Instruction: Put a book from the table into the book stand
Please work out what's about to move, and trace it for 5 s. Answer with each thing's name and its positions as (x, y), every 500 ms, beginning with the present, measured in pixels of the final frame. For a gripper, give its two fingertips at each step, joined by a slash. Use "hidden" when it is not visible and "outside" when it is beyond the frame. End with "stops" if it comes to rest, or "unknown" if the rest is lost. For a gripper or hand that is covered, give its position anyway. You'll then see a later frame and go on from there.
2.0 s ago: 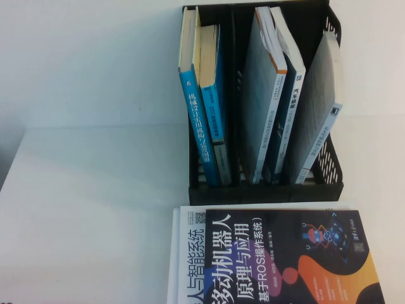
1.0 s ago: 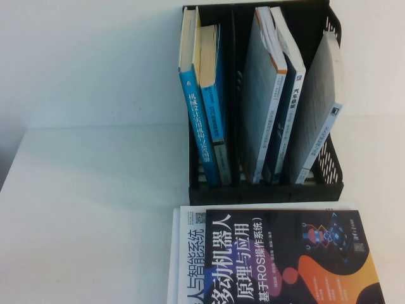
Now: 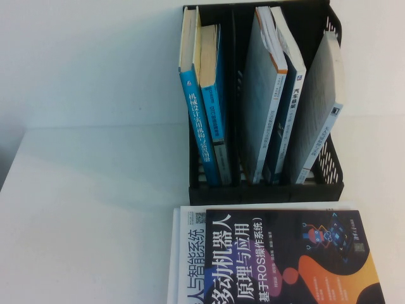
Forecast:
dark ROS robotics book with orange pattern: (289, 262) (289, 262) (289, 262) (289, 262) (289, 262) (283, 261) (269, 260) (255, 259) (248, 259) (247, 259) (232, 257)
robot's left gripper: outside outside outside (31, 227)/(31, 227) (75, 235)/(75, 235) (90, 219)/(90, 219) (96, 233)/(96, 233) (90, 239)/(90, 239) (93, 248)/(93, 248) (91, 248)/(91, 248) (89, 249)/(89, 249)
robot's right gripper: outside outside outside outside outside outside (380, 261)/(380, 261) (347, 263)/(347, 263) (328, 263)/(328, 263) (346, 258)/(346, 258) (313, 258)/(313, 258)

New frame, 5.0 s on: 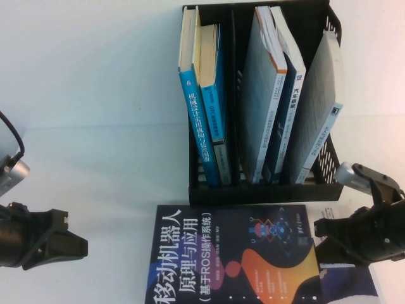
dark ROS robotics book with orange pattern: (233, 257) (226, 257) (219, 257) (217, 257) (217, 257) (217, 257) (217, 257) (217, 257) (217, 256) (214, 250) (206, 191)
robot's left gripper: (89, 249)/(89, 249) (89, 250)/(89, 250) (90, 254)/(90, 254) (89, 254)/(89, 254) (95, 257)/(95, 257) (127, 260)/(127, 260) (120, 252)/(135, 236) (139, 258)/(150, 241) (165, 262)/(175, 247) (167, 249)/(170, 246) (160, 188)/(164, 187)
robot's right gripper: (315, 258)/(315, 258) (309, 257)/(309, 257) (301, 260)/(301, 260) (306, 257)/(306, 257) (330, 235)/(330, 235) (327, 259)/(327, 259) (326, 268)/(326, 268) (324, 273)/(324, 273) (322, 272)/(322, 272) (321, 271)/(321, 271) (315, 245)/(315, 245)

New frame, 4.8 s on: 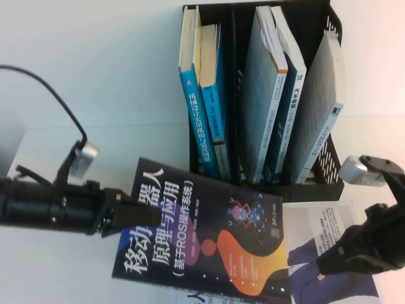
dark ROS robotics book with orange pattern: (206, 236) (207, 124) (230, 42) (249, 18) (265, 33) (277, 47) (280, 59) (273, 61) (272, 61) (286, 87) (299, 93)
pale book with orange trim: (263, 95) (263, 95) (263, 95) (259, 95) (254, 95) (247, 95) (238, 95) (235, 96) (243, 95) stops
navy book with white spine: (284, 95) (284, 95) (283, 95) (278, 95) (271, 95) (262, 95) (252, 95) (250, 95) (257, 95) stops
grey book with pale blue spine: (317, 108) (317, 108) (317, 108) (318, 108) (319, 109) (321, 110) (325, 111) (325, 110) (324, 109) (329, 109) (329, 109)
robot's left gripper: (161, 221)/(164, 219) (151, 100)/(156, 98) outside outside outside outside (249, 17)/(257, 16) (220, 4)/(229, 2) (256, 5)/(265, 4) (279, 49)/(287, 49) (276, 25)/(305, 23)
robot's right gripper: (318, 267)/(318, 267) (332, 198)/(332, 198) (350, 191)/(350, 191) (354, 207)/(354, 207) (359, 210)/(359, 210) (359, 210)/(359, 210) (361, 210)/(361, 210) (361, 209)/(361, 209) (362, 209)/(362, 209) (363, 209)/(363, 209) (364, 212)/(364, 212)

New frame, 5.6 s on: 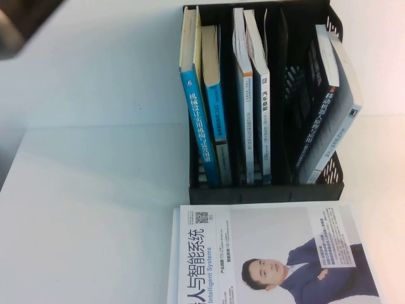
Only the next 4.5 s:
robot's left gripper: outside (267, 62)/(268, 62) (203, 171)/(203, 171) (176, 219)/(177, 219) (28, 237)/(28, 237) outside stops

